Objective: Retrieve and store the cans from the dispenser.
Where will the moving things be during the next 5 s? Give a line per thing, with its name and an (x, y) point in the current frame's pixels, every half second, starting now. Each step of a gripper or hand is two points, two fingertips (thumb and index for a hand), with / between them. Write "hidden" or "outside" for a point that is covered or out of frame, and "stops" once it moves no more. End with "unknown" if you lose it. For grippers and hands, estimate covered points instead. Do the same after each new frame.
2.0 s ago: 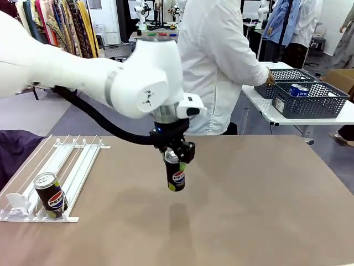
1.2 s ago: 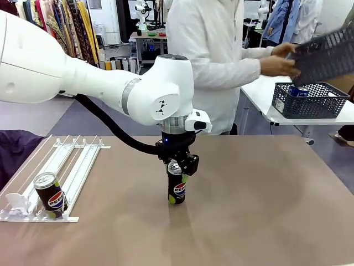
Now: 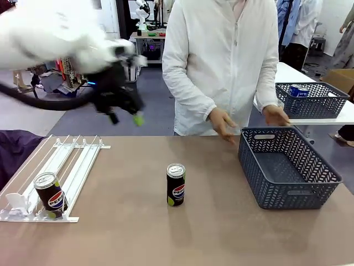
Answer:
black Pepsi can: (176, 185) (176, 185) (176, 185) (176, 185) (176, 185) (227, 150) (264, 146) (278, 148) stops
hand on the left: (236, 126)/(235, 142) (183, 139)/(179, 145) outside (176, 135)/(172, 140) (183, 149)/(165, 159) (225, 129)/(224, 142) (272, 135)/(269, 147) (253, 130)/(247, 140) (190, 114)/(184, 122) (176, 135)/(173, 140) (182, 141)/(178, 147)
hand on the right: (288, 122)/(288, 127) outside outside outside outside outside (235, 135)/(238, 140) outside outside outside outside
robot's left gripper: (140, 125)/(118, 124) (21, 133)/(12, 149) (10, 152)/(11, 173) outside/(1, 168) (1, 148)/(2, 168) (18, 150)/(6, 165) (52, 163)/(20, 158) (53, 167)/(21, 161) (55, 173)/(24, 169) (65, 186)/(36, 185) (68, 187)/(40, 187)

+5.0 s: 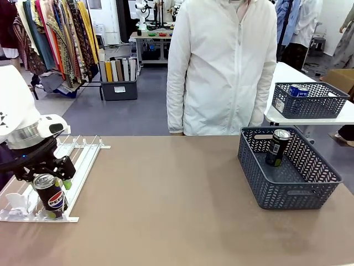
black Pepsi can: (51, 196) (43, 182) (36, 168) (28, 153) (22, 141) (49, 147) (142, 161) (178, 181) (174, 189) stops
hand on the left: (182, 141)/(178, 147) (180, 138)/(176, 144) (178, 136)/(174, 141) (175, 134)/(172, 139) (171, 135)/(168, 140) (165, 139)/(161, 145) (157, 142)/(152, 149) outside outside outside (176, 121)/(174, 127)
robot's left gripper: (68, 187)/(40, 187) (62, 190)/(42, 190) (58, 184)/(38, 185) (35, 143)/(11, 143) (26, 133)/(2, 134) (44, 135)/(21, 139) (167, 159)/(147, 159) (188, 181)/(170, 176) (184, 185)/(166, 180) (188, 182)/(164, 176) (173, 149)/(144, 149)

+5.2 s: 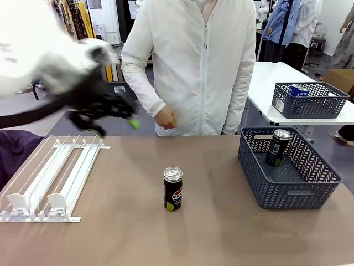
black Pepsi can: (278, 148) (278, 148) (278, 148) (278, 148) (278, 148) (278, 148) (278, 148) (278, 148) (271, 144) (277, 105) (288, 58)
black Pepsi can: (173, 189) (194, 167) (215, 145) (242, 146) (259, 147) (258, 147) (258, 147) (258, 147) (253, 146) (266, 108) (284, 63)
dark gray plastic basket: (288, 168) (288, 168) (288, 168) (288, 168) (288, 168) (288, 168) (288, 168) (288, 168) (282, 165) (295, 117) (312, 59)
hand on the left: (176, 121)/(174, 127) (197, 123)/(192, 133) (217, 124)/(210, 139) (250, 131)/(243, 142) (249, 135)/(243, 143) (197, 134)/(193, 140) (178, 136)/(174, 141) (224, 127)/(222, 141) (239, 127)/(240, 147) (264, 97)/(264, 113) (295, 59)/(291, 69)
hand on the right: (222, 141)/(226, 147) (224, 138)/(228, 144) (226, 136)/(230, 141) outside outside outside outside (294, 121)/(303, 132) (279, 124)/(286, 129) (275, 90)/(281, 94) (274, 48)/(279, 50)
robot's left gripper: (142, 130)/(113, 136) (42, 116)/(33, 137) outside/(8, 151) outside/(4, 144) stops

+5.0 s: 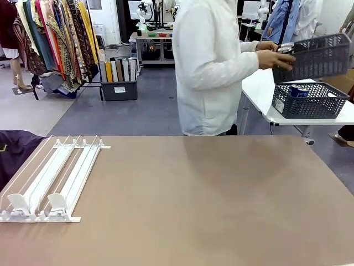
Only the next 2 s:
black Pepsi can: (288, 58) (269, 70) (269, 79) (269, 83) (269, 83)
black Pepsi can: (284, 63) (268, 73) (269, 82) (269, 85) (269, 85)
dark gray plastic basket: (312, 59) (287, 72) (286, 80) (285, 84) (285, 84)
hand on the left: (295, 59)/(291, 69) (283, 71)/(279, 78) (256, 98)/(253, 104) outside (150, 141)/(146, 147)
hand on the right: (274, 48)/(279, 50) (259, 57)/(261, 61) outside (226, 134)/(231, 137) (219, 137)/(223, 142)

